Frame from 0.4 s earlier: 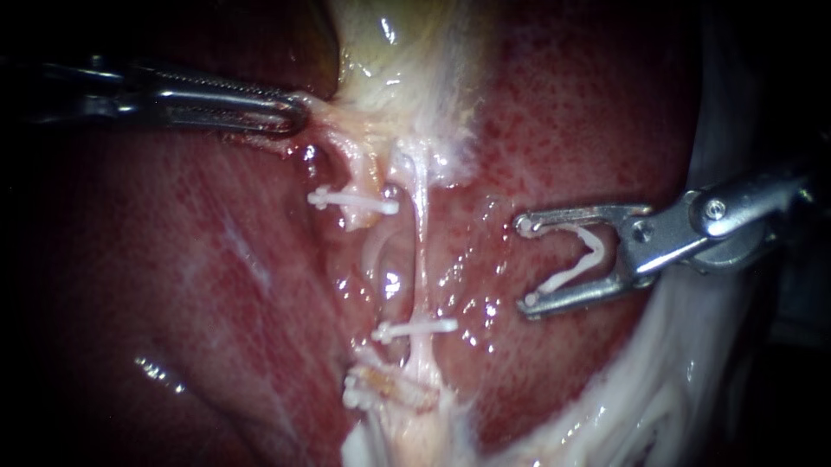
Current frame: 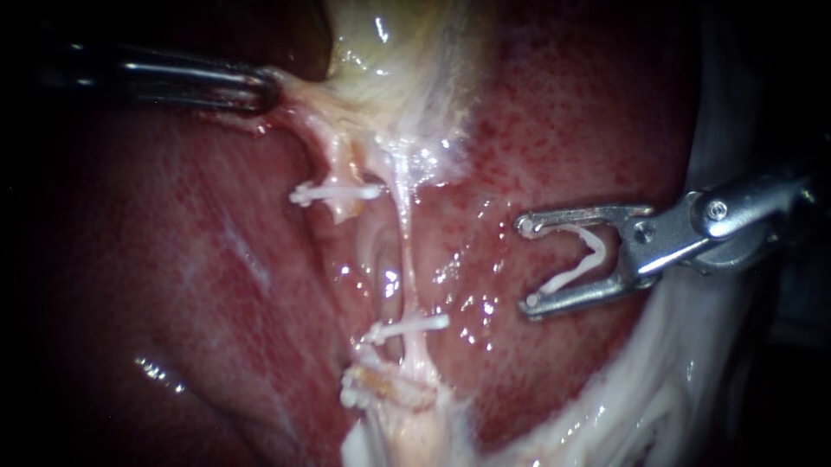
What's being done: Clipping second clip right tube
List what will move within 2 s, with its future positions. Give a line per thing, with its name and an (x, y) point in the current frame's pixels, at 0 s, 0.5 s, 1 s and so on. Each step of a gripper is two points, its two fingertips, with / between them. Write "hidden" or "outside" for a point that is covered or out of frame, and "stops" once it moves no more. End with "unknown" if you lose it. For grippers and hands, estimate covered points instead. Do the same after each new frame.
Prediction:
white V-shaped surgical clip: (569, 258) (532, 265) (452, 278) (416, 309) (395, 327)
gallbladder with clipped tubes: (386, 90) (367, 80) stops
left gripper: (279, 82)/(273, 102) (248, 53)/(241, 77) stops
right gripper: (518, 223)/(522, 309) (482, 227)/(483, 313) (409, 248)/(402, 321) (372, 284)/(371, 353) (349, 306)/(353, 372)

